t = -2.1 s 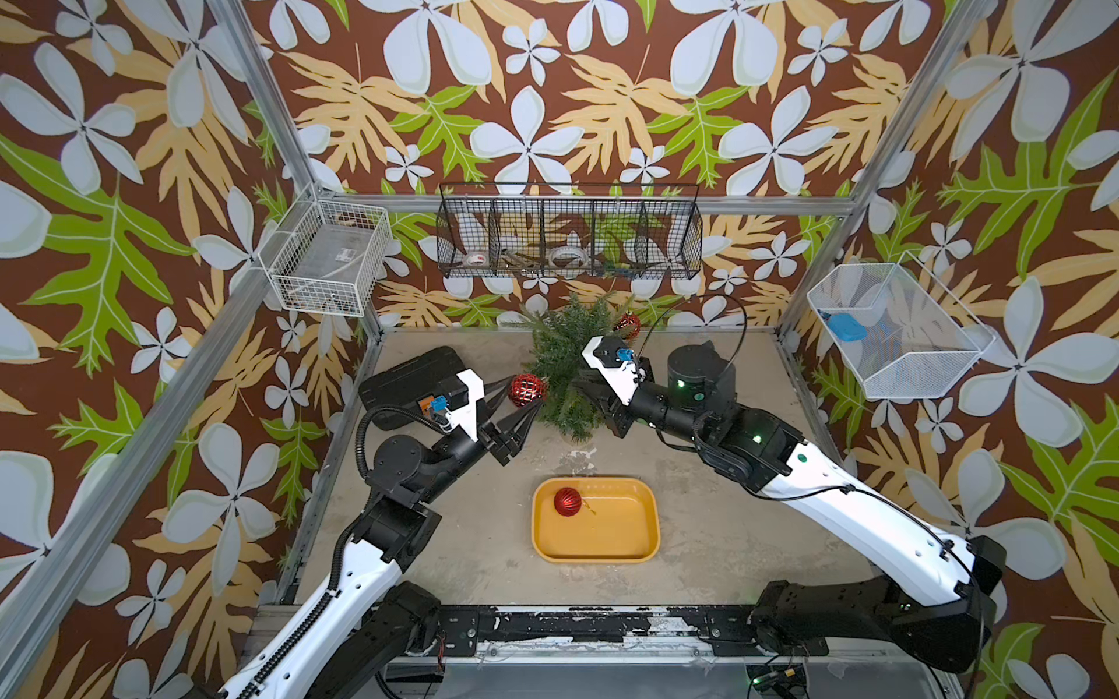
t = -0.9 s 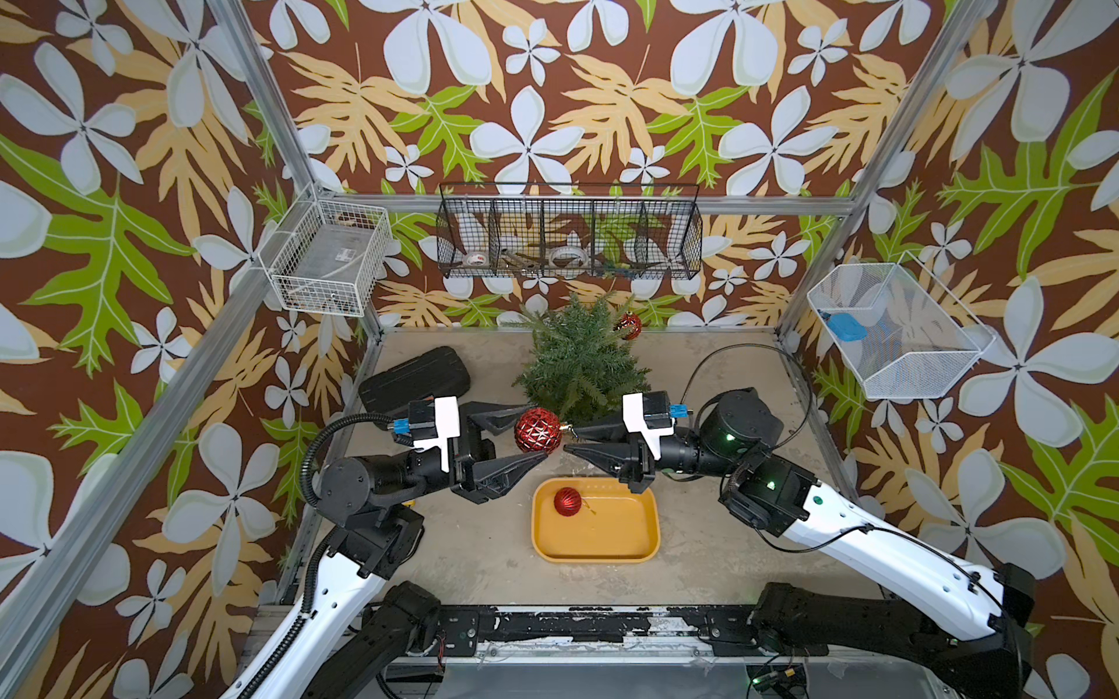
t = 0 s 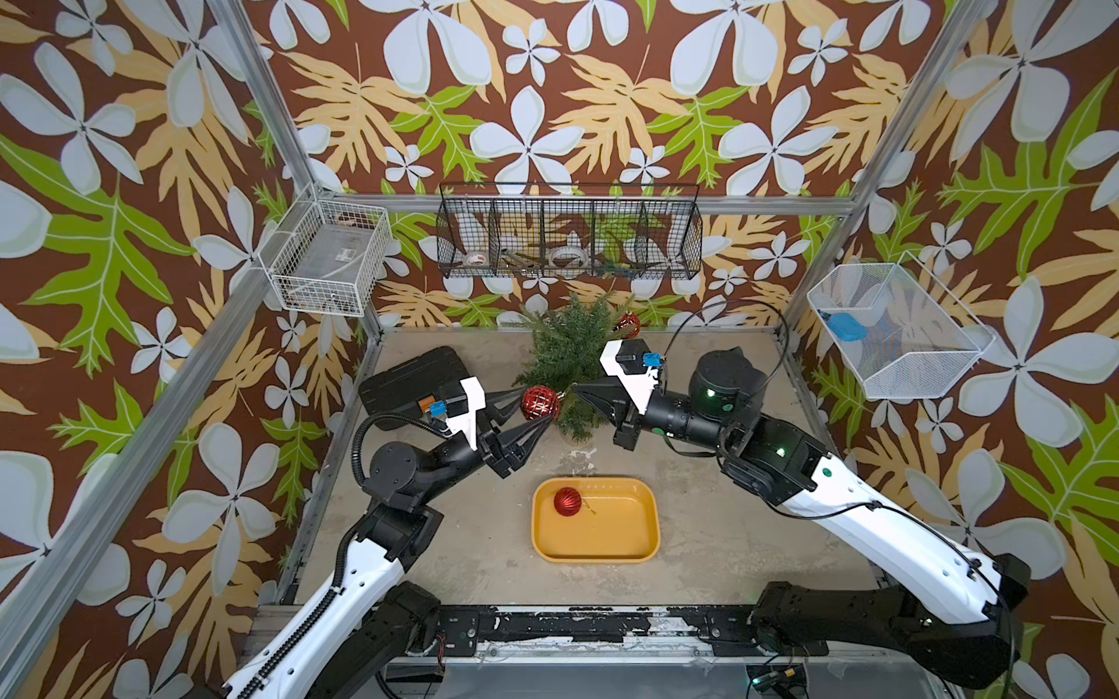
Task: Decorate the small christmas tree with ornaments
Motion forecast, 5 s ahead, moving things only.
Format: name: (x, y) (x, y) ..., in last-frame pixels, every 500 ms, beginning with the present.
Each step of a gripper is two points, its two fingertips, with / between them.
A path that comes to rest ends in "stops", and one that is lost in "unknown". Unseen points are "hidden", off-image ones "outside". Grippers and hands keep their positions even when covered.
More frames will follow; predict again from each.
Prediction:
red ball ornament with white pattern: (539, 404) (514, 383) (498, 356) (490, 347) (484, 341) (478, 341) (483, 338) (486, 341) (492, 349) stops
robot's left gripper: (533, 389)/(550, 415) (507, 373)/(526, 391) (488, 348)/(508, 363) (481, 337)/(501, 352) (475, 333)/(495, 347) (470, 334)/(490, 346) (474, 329)/(492, 343) (477, 334)/(495, 347) (485, 339)/(501, 354) stops
robot's right gripper: (572, 389)/(573, 387) (560, 369)/(561, 368) (540, 336)/(541, 335) (523, 322)/(524, 320) (515, 325)/(516, 324) (516, 322)/(517, 321) (511, 321)/(512, 320) (514, 324)/(514, 322) (514, 324)/(515, 323) (517, 324)/(518, 323) (523, 319)/(523, 318)

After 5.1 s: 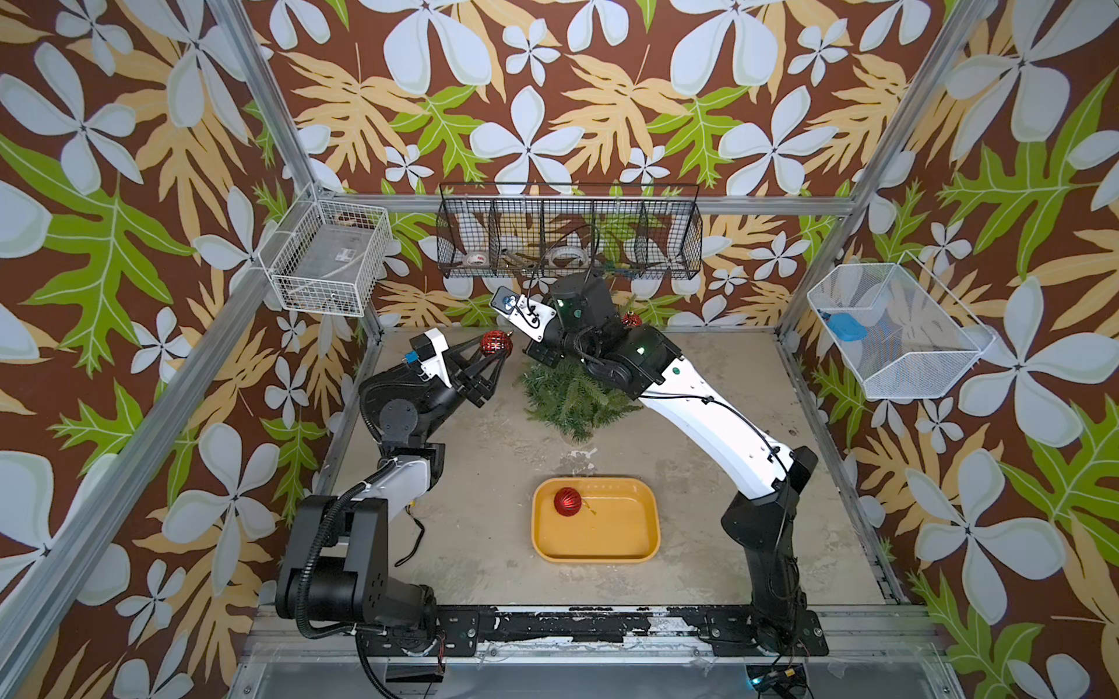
shiny red ball ornament: (566, 502) (566, 502) (566, 502) (566, 502) (566, 502) (566, 502) hidden hidden hidden (586, 479) (638, 412)
robot's left gripper: (489, 337)/(504, 350) (488, 343)/(504, 355) (483, 345)/(505, 362) (469, 343)/(491, 359) (486, 369)/(508, 384) (476, 407)/(503, 420) (456, 426)/(486, 437) (457, 427)/(487, 439) (458, 428)/(489, 440) (477, 427)/(504, 445) (495, 415)/(516, 440)
robot's right gripper: (522, 319)/(523, 318) (524, 317)/(533, 301) (531, 316)/(542, 299) (559, 331)/(571, 313) (605, 400)/(620, 386) (589, 506)/(612, 491) (551, 511)/(586, 492) (552, 508)/(582, 491) (559, 500)/(580, 488) (574, 485)/(598, 471) (623, 414)/(643, 402)

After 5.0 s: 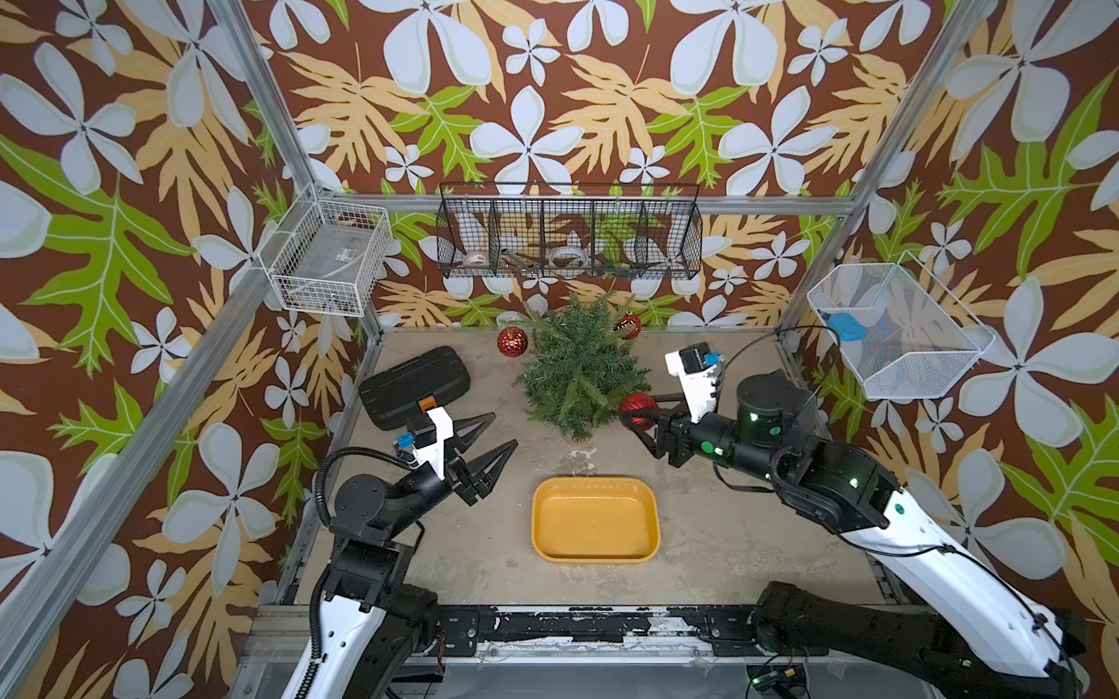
shiny red ball ornament: (638, 412) (643, 382) (639, 380) (640, 383) (640, 388) (636, 397) (613, 418) (602, 417) (595, 411) (593, 404) (593, 400)
robot's left gripper: (495, 415)/(516, 440) (531, 398)/(547, 428) (582, 387)/(596, 423) (603, 389)/(613, 415) (612, 396)/(616, 407) (599, 405)/(600, 407) (581, 425)/(582, 427) (571, 434)/(572, 435) (568, 430)/(569, 431) (566, 417)/(567, 418) (567, 414)/(568, 415)
robot's right gripper: (623, 414)/(643, 402) (627, 376)/(638, 362) (631, 382)/(635, 366) (634, 390)/(635, 373) (635, 393)/(635, 376) (630, 402)/(633, 387) (608, 423)/(611, 410) (594, 420)/(600, 409) (586, 415)/(595, 404) (583, 407)/(594, 397) (582, 403)/(594, 394)

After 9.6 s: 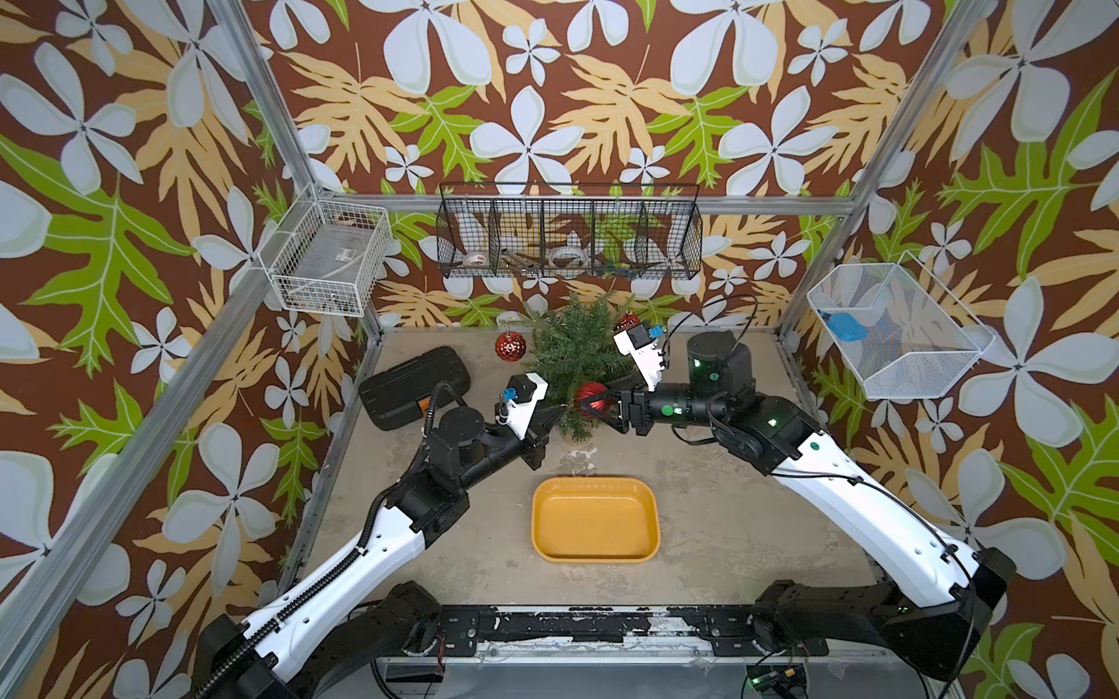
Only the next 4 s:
shiny red ball ornament: (593, 400) (598, 397) (587, 411) (573, 427) stops
robot's left gripper: (564, 407)/(565, 408) (568, 410)/(569, 411) (566, 402)/(567, 403) (550, 390)/(569, 406) (494, 395)/(541, 416) (435, 448)/(485, 446) (400, 446)/(448, 438) (425, 434)/(470, 433) (429, 427)/(473, 428)
robot's right gripper: (582, 404)/(594, 393) (588, 398)/(604, 388) (596, 399)/(622, 386) (601, 397)/(627, 383) (644, 391)/(688, 378) (714, 444)/(761, 449) (732, 427)/(779, 437) (722, 429)/(767, 436) (721, 423)/(766, 429)

